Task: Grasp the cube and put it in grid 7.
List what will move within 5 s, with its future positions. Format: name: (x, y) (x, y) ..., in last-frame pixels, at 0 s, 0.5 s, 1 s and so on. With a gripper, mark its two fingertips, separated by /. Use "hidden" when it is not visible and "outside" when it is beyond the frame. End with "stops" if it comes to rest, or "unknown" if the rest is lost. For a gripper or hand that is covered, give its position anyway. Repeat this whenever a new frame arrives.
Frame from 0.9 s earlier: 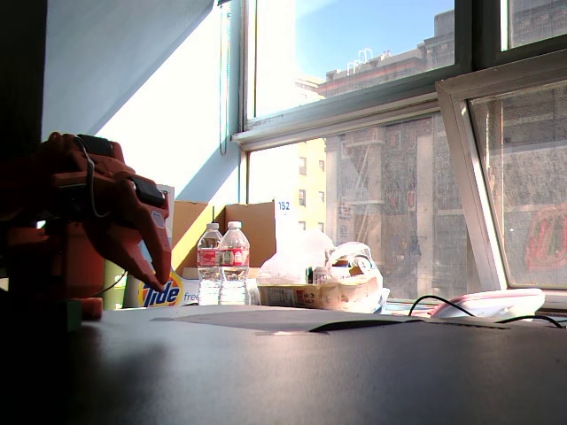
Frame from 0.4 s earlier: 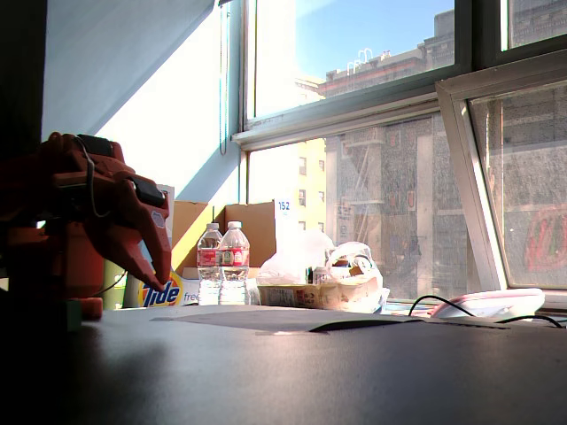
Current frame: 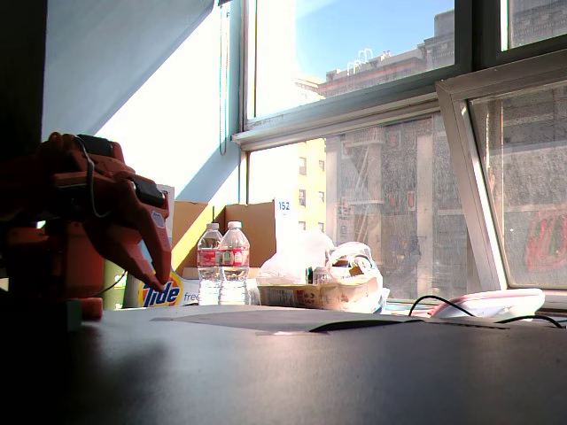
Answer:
green cube: (61, 316) (61, 316) (61, 316) (61, 316) (61, 316) (61, 316) (61, 316) (53, 317) (50, 317) (49, 317) (110, 282)
red robot gripper: (160, 290)/(165, 282) (160, 290)/(165, 282) (160, 290)/(165, 282) (125, 223)/(130, 215) (75, 199)/(96, 193) (35, 256)/(89, 252) (46, 293)/(109, 286) (37, 293)/(102, 288) (23, 284)/(86, 279) (16, 301)/(73, 297) (84, 282)/(129, 277)

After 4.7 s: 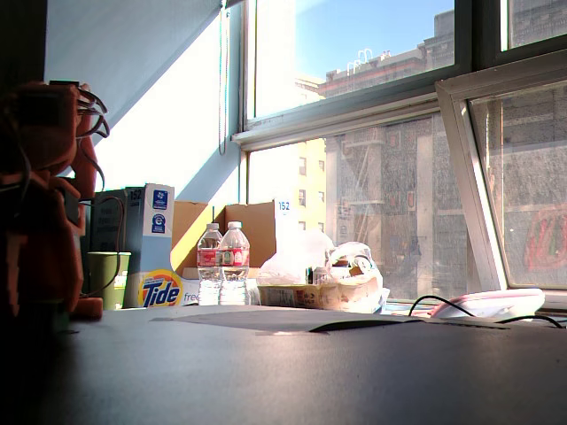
green cube: (49, 317) (151, 259) (253, 202) (277, 267) (296, 289) (295, 302) stops
red robot gripper: (15, 315)/(69, 311) (129, 260)/(168, 255) (244, 205)/(268, 199) (271, 271)/(288, 267) (291, 293)/(306, 288) (291, 290)/(307, 286) (220, 280)/(232, 275) (150, 271)/(157, 264) (107, 285)/(112, 278) (104, 315)/(108, 309) (101, 316)/(105, 310)

